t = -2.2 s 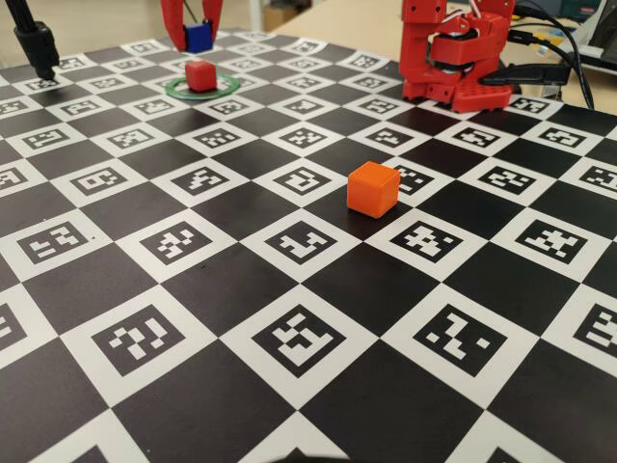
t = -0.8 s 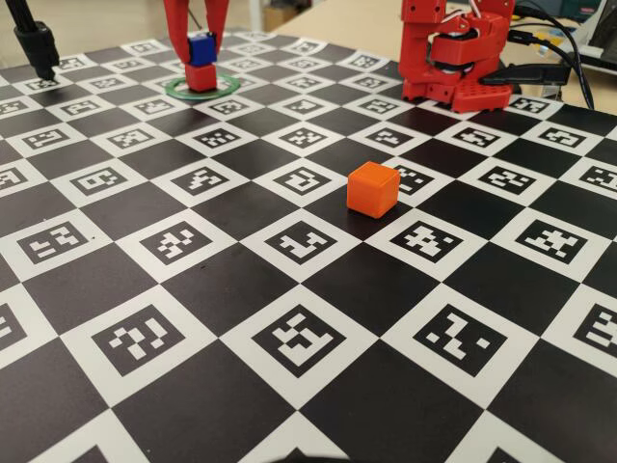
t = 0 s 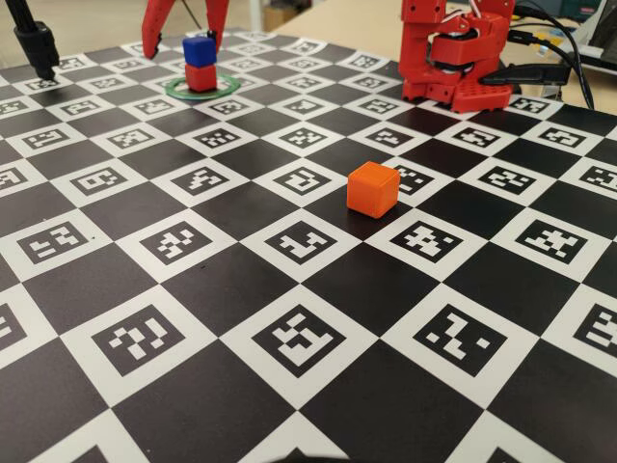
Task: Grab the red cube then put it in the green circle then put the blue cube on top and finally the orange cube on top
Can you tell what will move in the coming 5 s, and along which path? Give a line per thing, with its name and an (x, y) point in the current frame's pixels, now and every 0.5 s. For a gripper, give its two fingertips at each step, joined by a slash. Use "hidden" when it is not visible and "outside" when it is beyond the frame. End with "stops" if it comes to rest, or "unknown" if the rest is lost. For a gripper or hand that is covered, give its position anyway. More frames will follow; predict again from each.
red robot gripper: (149, 58)/(216, 51) (136, 16)/(204, 20) outside outside outside (282, 6)/(366, 19) (304, 48)/(394, 47) (312, 98)/(398, 85) (313, 146)/(395, 124) (315, 181)/(393, 155) (317, 204)/(392, 176)

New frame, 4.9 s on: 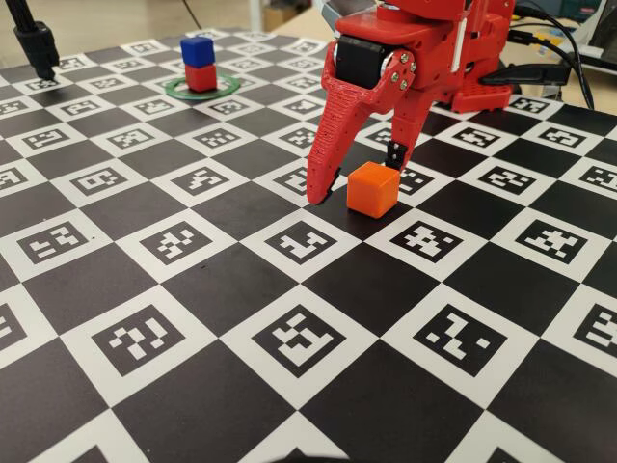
orange cube: (373, 189) (373, 189) (373, 189) (373, 187) (374, 185) (372, 160) (331, 94) (236, 17) hidden hidden hidden
red robot gripper: (316, 204)/(391, 176) (319, 207)/(393, 177) (339, 216)/(398, 181) (346, 215)/(394, 183) (353, 214)/(389, 184) (355, 190)/(385, 162) (311, 120)/(345, 96) (213, 31)/(251, 20) outside outside outside

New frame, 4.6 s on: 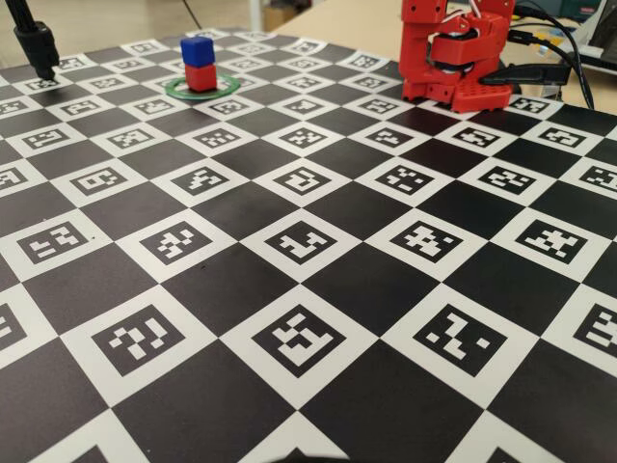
orange cube: hidden hidden hidden (201, 3) (197, 11) (198, 19) (197, 22) stops
red robot gripper: outside outside outside (186, 13)/(215, 6) (180, 24)/(210, 17) (181, 35)/(212, 28) (171, 36)/(213, 30) (160, 37)/(214, 32) (153, 38)/(214, 34) outside outside

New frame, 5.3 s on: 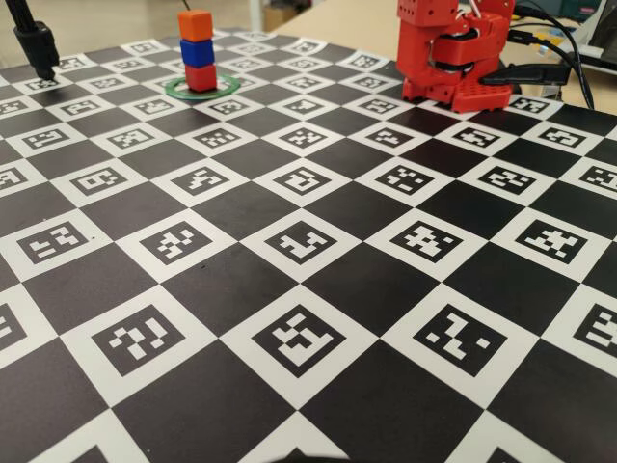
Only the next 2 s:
red robot gripper: outside outside (375, 41)/(372, 39) (365, 74)/(362, 71) (362, 114)/(356, 112)

